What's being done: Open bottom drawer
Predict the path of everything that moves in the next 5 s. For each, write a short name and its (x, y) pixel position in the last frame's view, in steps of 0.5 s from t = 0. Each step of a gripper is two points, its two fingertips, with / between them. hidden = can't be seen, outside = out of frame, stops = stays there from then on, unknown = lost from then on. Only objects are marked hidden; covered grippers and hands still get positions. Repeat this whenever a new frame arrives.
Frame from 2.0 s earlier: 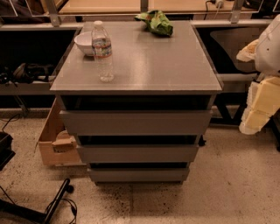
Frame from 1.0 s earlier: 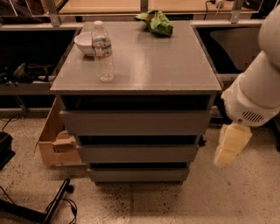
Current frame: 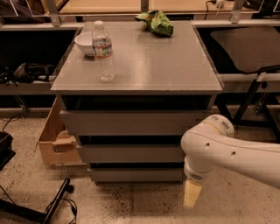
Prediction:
robot gripper with yellow fingers: (189, 207)/(186, 203) (189, 207)/(186, 203) (184, 206)/(182, 202) (177, 204)/(175, 200) (175, 205)/(174, 201) (175, 207)/(173, 203) (175, 209)/(173, 205) (176, 207)/(175, 202) (175, 202)/(174, 198) (173, 197)/(172, 193) (170, 193)/(170, 189)

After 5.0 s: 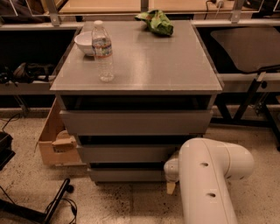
gray drawer: (138, 172) (138, 173) (138, 175) (138, 178) (138, 178) (138, 177) (138, 177) (138, 178) (138, 182) (138, 185) (139, 189)
robot gripper with yellow fingers: (170, 193)/(170, 189) (171, 185)/(170, 181) (172, 182)/(171, 178) (172, 184)/(171, 181) (172, 184)/(171, 181) (170, 193)/(170, 188) (170, 196)/(170, 191) (171, 204)/(171, 198) (174, 208)/(173, 197) (174, 203)/(174, 197) (175, 207)/(175, 202)

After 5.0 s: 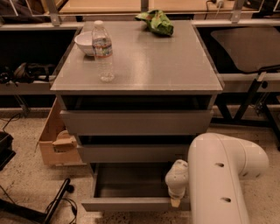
gray drawer: (139, 189) (139, 189) (139, 189) (138, 190) (138, 191) (138, 191) (138, 191) (138, 191) (138, 191) (138, 192) (138, 195)
robot gripper with yellow fingers: (175, 207)/(175, 202) (178, 208)/(177, 203) (182, 209)/(180, 204) (181, 208)/(180, 204) (181, 208)/(179, 205) (178, 218)/(177, 212) (176, 222)/(175, 217) (171, 222)/(171, 220) (168, 222)/(168, 220) (168, 222)/(168, 220) (171, 222)/(171, 217)

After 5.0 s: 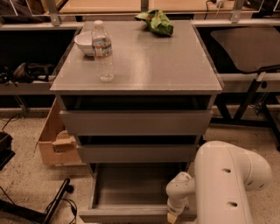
gray drawer: (138, 195) (138, 196) (139, 197) (139, 198) (139, 199) (139, 200) (139, 201) (139, 202) stops
robot gripper with yellow fingers: (171, 222)/(171, 217) (172, 222)/(171, 218) (172, 222)/(172, 220) (173, 222)/(173, 222) (174, 222)/(174, 222) (176, 222)/(175, 222) (177, 222)/(176, 222) (177, 222)/(176, 222) outside outside outside

